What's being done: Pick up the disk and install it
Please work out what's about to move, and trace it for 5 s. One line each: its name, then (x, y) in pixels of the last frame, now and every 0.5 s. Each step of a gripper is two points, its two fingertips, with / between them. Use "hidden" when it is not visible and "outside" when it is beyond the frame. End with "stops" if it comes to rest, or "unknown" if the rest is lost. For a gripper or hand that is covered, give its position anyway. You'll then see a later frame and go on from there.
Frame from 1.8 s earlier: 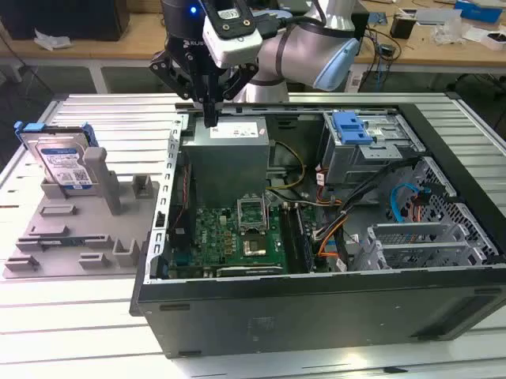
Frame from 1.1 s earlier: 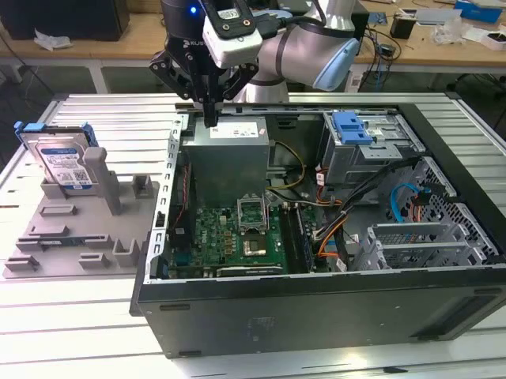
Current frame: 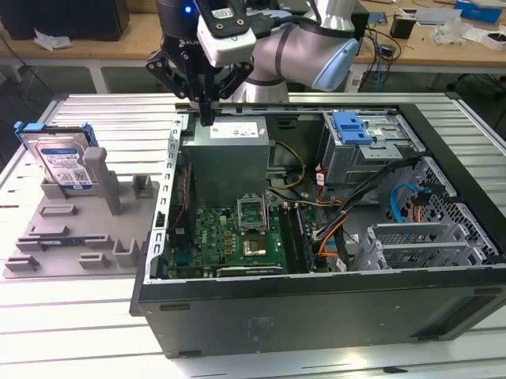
gripper: (206, 123)/(206, 123) (197, 119)/(197, 119) (188, 117)/(188, 117) (179, 116)/(179, 116) (169, 116)/(168, 116) (157, 115)/(156, 115) (145, 114)/(145, 114) (138, 113)/(138, 113) (132, 113)/(132, 113) (125, 113)/(125, 113) (109, 113)/(108, 113)

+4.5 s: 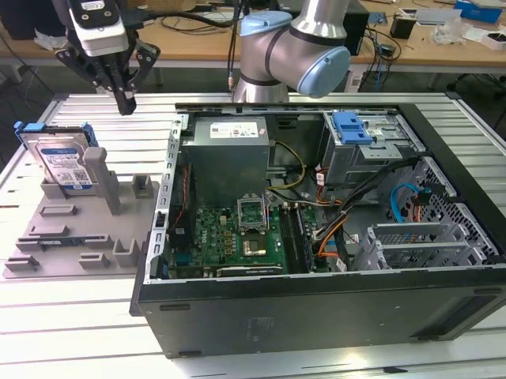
gripper: (125, 113)/(125, 113) (109, 113)/(108, 113) (97, 112)/(96, 112) (82, 110)/(82, 110) (71, 108)/(70, 108) (61, 106)/(60, 106) (51, 104)/(50, 104) (42, 102)/(41, 102) (36, 101)/(35, 100) stops

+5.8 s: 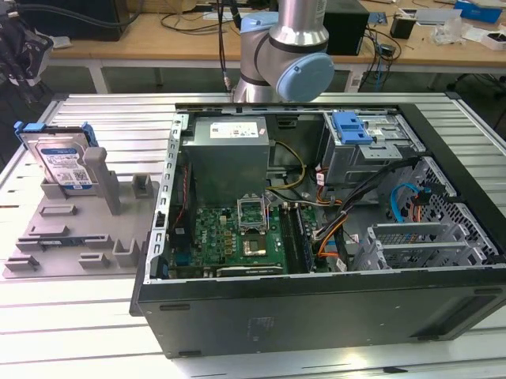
gripper: (36, 101)/(35, 100) (36, 101)/(35, 100) (35, 101)/(35, 101) (34, 101)/(34, 101) (34, 101)/(34, 101) (35, 101)/(32, 102) (44, 99)/(21, 103) stops

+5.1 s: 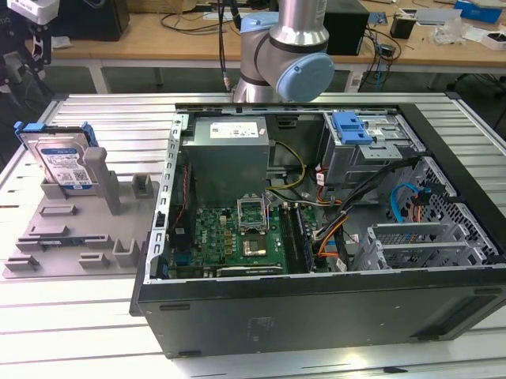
gripper: (40, 97)/(20, 105) (39, 96)/(20, 106) (37, 97)/(20, 107) (36, 99)/(19, 109) (35, 99)/(20, 110) (34, 100)/(22, 110) (32, 101)/(22, 112) stops

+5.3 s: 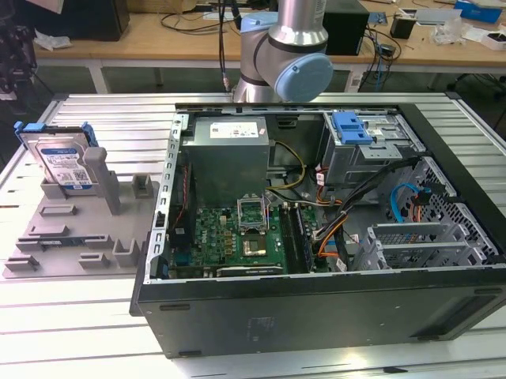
gripper: (31, 105)/(21, 115) (33, 106)/(23, 117) (34, 109)/(25, 119) (36, 111)/(26, 121) (37, 113)/(28, 123) (38, 114)/(28, 124) (40, 114)/(31, 125) (39, 115)/(29, 125) stops

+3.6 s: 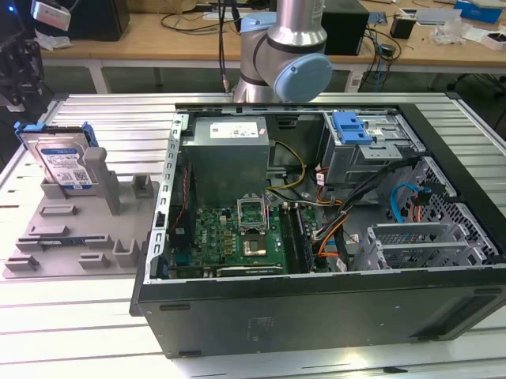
gripper: (38, 115)/(28, 126) (38, 116)/(28, 126) (39, 116)/(28, 127) (40, 117)/(28, 130) (39, 119)/(27, 132) (39, 121)/(27, 134) (41, 124)/(29, 137) (42, 125)/(31, 139) stops

